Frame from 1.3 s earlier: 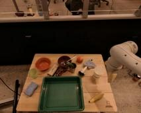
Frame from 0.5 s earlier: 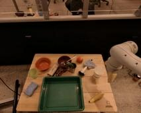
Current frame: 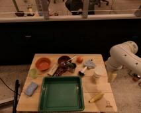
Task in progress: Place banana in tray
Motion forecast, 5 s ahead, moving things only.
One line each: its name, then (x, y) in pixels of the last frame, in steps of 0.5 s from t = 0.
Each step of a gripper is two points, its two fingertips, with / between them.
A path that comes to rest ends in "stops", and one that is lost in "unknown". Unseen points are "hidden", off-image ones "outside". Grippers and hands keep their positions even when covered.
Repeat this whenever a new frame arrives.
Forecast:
robot's right gripper: (110, 82)/(106, 66) (110, 82)/(106, 66) (110, 82)/(106, 66) (111, 85)/(107, 68) (112, 89)/(107, 72) (112, 90)/(108, 73) (111, 94)/(107, 78) (111, 98)/(106, 81) (110, 102)/(106, 85) (108, 105)/(104, 88) (108, 106)/(104, 89)

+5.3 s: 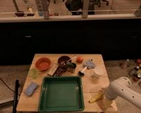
yellow banana: (97, 98) (96, 98) (95, 97) (94, 96) (93, 96) (92, 96) (92, 95) (92, 94) (92, 95) (91, 100) (91, 99)
robot's right gripper: (106, 107)/(102, 90) (107, 104)/(104, 93) (105, 101)/(104, 97) (105, 100)/(104, 96) (103, 97)/(102, 96) (101, 97)/(101, 96) (97, 96)/(96, 94) (99, 99)/(96, 87) (101, 102)/(96, 84) (101, 102)/(96, 85) (97, 103)/(94, 86)

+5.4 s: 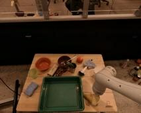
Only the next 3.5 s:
yellow banana: (91, 99) (91, 99) (91, 99) (91, 99) (92, 97) (94, 95) (95, 93) (96, 90)
robot's right gripper: (94, 104)/(95, 88) (91, 106)/(93, 90) (90, 109)/(92, 95) (90, 104)/(91, 99) (92, 102)/(92, 101) (95, 102)/(95, 101) (102, 95)/(102, 94) (99, 93)/(99, 92)

